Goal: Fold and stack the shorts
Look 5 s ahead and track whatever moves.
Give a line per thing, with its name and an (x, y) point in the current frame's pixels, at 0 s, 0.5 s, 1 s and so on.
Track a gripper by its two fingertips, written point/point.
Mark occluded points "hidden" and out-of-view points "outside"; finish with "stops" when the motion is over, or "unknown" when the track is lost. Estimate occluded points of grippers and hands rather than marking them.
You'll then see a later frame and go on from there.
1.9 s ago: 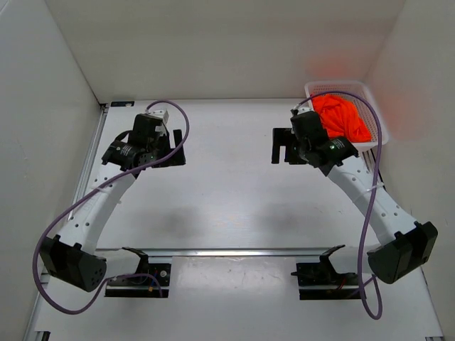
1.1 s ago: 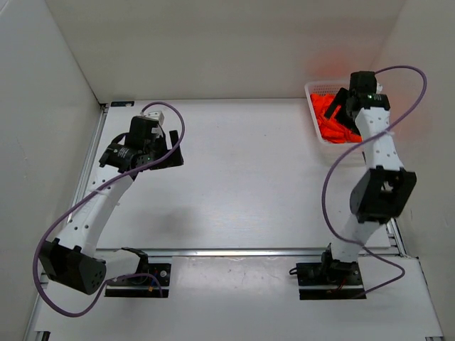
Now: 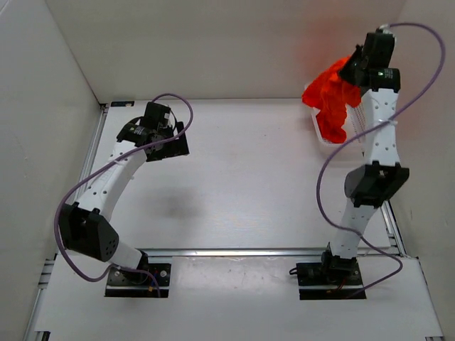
orange shorts: (333, 97) (283, 151) (238, 200) (238, 200) (238, 200) (228, 170) (215, 136) (218, 145) (225, 168) (225, 168) (211, 150)
robot's left gripper: (162, 158)/(185, 153) (143, 157)/(167, 147) (159, 164)/(166, 162) (192, 212)/(211, 208) (202, 213)/(202, 213) (191, 181)/(191, 181) (135, 88)/(135, 88) (145, 179)/(162, 170) (154, 200)/(171, 187) (163, 221)/(177, 208) (166, 192)/(166, 192)
robot's right gripper: (341, 73)/(341, 73) (312, 62)/(313, 62) (279, 168)/(294, 170) (276, 188)/(289, 190) (256, 150)/(276, 152) (253, 143)/(253, 143) (256, 74)/(256, 74) (273, 173)/(294, 173) (280, 187)/(297, 193) (275, 191)/(292, 199) (278, 175)/(278, 175)

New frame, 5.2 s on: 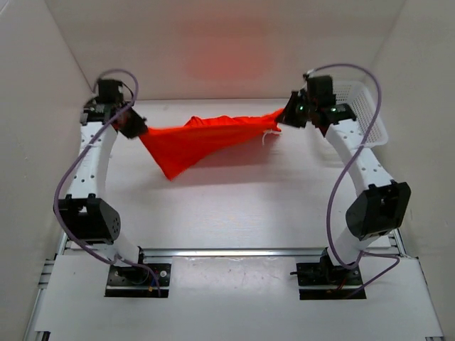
orange shorts: (203, 139) (209, 150) (211, 176) (220, 172) (226, 167) (224, 165) (221, 163) (219, 158) stops
robot's left gripper: (146, 131)/(146, 131) (109, 100)/(109, 100) (69, 110)/(69, 110) (135, 99)/(135, 99) (147, 117)/(147, 117) (154, 127)/(154, 127) (149, 114)/(149, 114) (134, 118)/(151, 106) (173, 139)/(173, 139) (192, 205)/(197, 204) (195, 207)/(195, 207)
robot's right gripper: (277, 121)/(277, 121) (294, 104)/(294, 104) (336, 138)/(336, 138) (289, 130)/(289, 130) (268, 124)/(268, 124) (279, 131)/(279, 131) (281, 119)/(281, 119) (266, 105)/(283, 113) (277, 144)/(286, 147) (283, 171)/(292, 174) (283, 170)/(293, 173)

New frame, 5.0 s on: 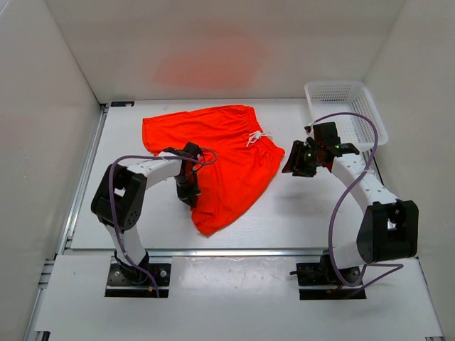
orange shorts: (219, 158) (217, 159) (204, 165) (200, 166) (200, 166) (202, 167) (207, 170) (224, 178) (225, 179) (227, 180) (229, 180)
robot's left gripper: (194, 206)/(194, 206) (174, 193)/(174, 193) (134, 184)/(144, 177) (156, 185)/(172, 177) (166, 204)/(180, 197) (161, 209)/(177, 202) (164, 211)/(181, 205) (167, 240)/(180, 232) (179, 235)/(179, 235) (172, 210)/(172, 210) (168, 240)/(182, 230)
robot's right gripper: (283, 170)/(293, 173) (283, 171)/(293, 173) (281, 170)/(293, 174) (268, 173)/(282, 179) (263, 169)/(267, 171) (261, 166)/(267, 169) (278, 184)/(278, 184) (292, 205)/(292, 205) (293, 204)/(293, 204) (297, 206)/(297, 206) (297, 207)/(297, 207)

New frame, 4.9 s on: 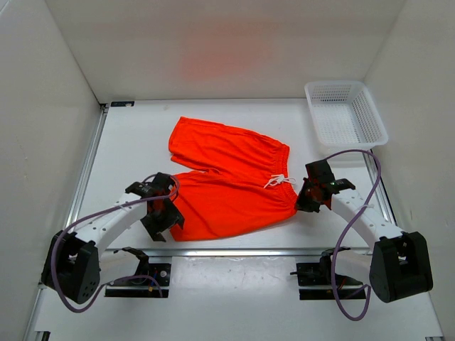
orange shorts: (229, 180) (229, 180) (229, 165) (224, 147) (223, 144) (223, 145) (223, 143) (222, 136) (219, 174) (220, 189) (220, 190)
robot's left gripper: (166, 239)/(181, 228) (178, 236)/(178, 236) (170, 175)/(170, 175) (169, 118)/(169, 118) (165, 117)/(180, 105) (157, 136)/(174, 124) (164, 163)/(180, 152) (171, 144)/(171, 144) (159, 179)/(160, 178) (151, 167)/(164, 160) (161, 184)/(177, 179)
robot's right gripper: (297, 207)/(297, 207) (297, 207)/(297, 207) (298, 201)/(298, 201) (291, 164)/(291, 164) (280, 122)/(299, 133) (270, 156)/(289, 166) (268, 154)/(283, 163) (273, 146)/(274, 147) (273, 182)/(280, 185) (284, 172)/(299, 177) (279, 173)/(294, 177)

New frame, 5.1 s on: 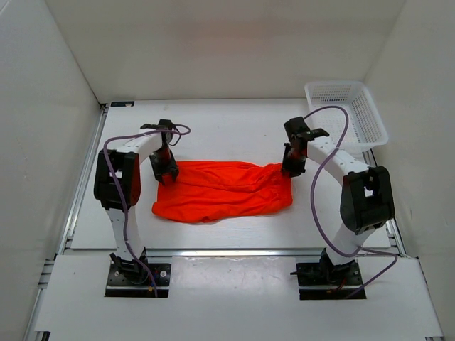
orange shorts: (220, 190) (220, 190) (220, 190) (220, 190) (220, 190) (220, 190) (220, 187) (223, 183) (223, 183) (224, 183) (230, 181)
robot's left gripper: (164, 184)/(173, 181) (164, 174)/(164, 174) (156, 176)/(172, 171) (166, 169)/(175, 166) (173, 168)/(186, 164) (172, 164)/(172, 164) (164, 157)/(165, 157) (150, 152)/(170, 143) (144, 175)/(165, 166) (144, 176)/(164, 166) (147, 193)/(165, 183)
robot's right gripper: (284, 175)/(288, 176) (288, 173)/(288, 173) (288, 172)/(288, 172) (288, 172)/(288, 172) (288, 172)/(288, 172) (289, 172)/(289, 172) (291, 169)/(291, 169) (285, 165)/(306, 171) (283, 182)/(301, 193) (281, 185)/(288, 192) (295, 180)/(298, 182)

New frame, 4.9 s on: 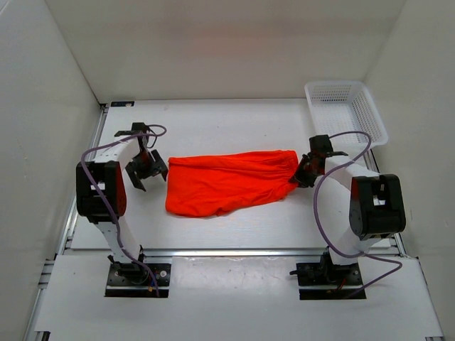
orange shorts: (227, 182) (237, 180) (223, 183) (209, 186) (200, 189) (200, 189) (200, 189) (199, 189) (190, 189) (184, 189) (182, 188)
robot's left gripper: (146, 189)/(164, 180) (168, 189)/(168, 189) (175, 192)/(175, 192) (176, 191)/(176, 191) (155, 200)/(171, 190) (151, 170)/(166, 163) (181, 169)/(202, 167) (181, 165)/(181, 165) (160, 175)/(160, 175) (144, 183)/(156, 176) (126, 164)/(147, 152)
robot's right gripper: (290, 183)/(293, 185) (294, 168)/(299, 169) (258, 159)/(262, 159) (214, 169)/(218, 167) (174, 188)/(194, 178) (227, 174)/(244, 172) (259, 172)/(276, 174) (254, 174)/(274, 177) (216, 184)/(236, 182) (207, 195)/(225, 192) (253, 154)/(277, 155)

